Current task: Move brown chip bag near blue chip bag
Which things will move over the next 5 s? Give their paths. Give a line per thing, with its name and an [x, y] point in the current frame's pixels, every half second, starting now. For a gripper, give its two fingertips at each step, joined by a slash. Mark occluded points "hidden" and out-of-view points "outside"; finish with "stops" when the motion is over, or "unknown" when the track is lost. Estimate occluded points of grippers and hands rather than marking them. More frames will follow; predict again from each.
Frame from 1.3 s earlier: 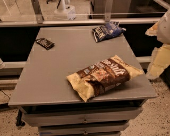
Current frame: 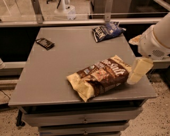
brown chip bag: [103, 77] [103, 77] [102, 77] [101, 75] [107, 68] [113, 61] [116, 54] [116, 47] [119, 40] [120, 39] [122, 38]
robot gripper with yellow fingers: [129, 42]/[130, 82] [122, 53]/[122, 86] [118, 60]/[118, 84] [118, 65]/[116, 77] [124, 59]/[122, 67] [130, 52]/[128, 59] [131, 46]/[129, 52] [131, 39]/[129, 45] [133, 33]/[131, 39] [133, 33]/[131, 38] [134, 32]/[132, 37]

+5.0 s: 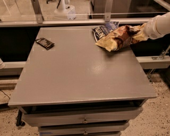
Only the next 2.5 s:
robot gripper with yellow fingers: [134, 32]/[132, 37] [135, 31]/[131, 44] [138, 27]/[131, 52] [141, 23]/[133, 53] [141, 20]/[132, 53] [140, 17]/[130, 52]

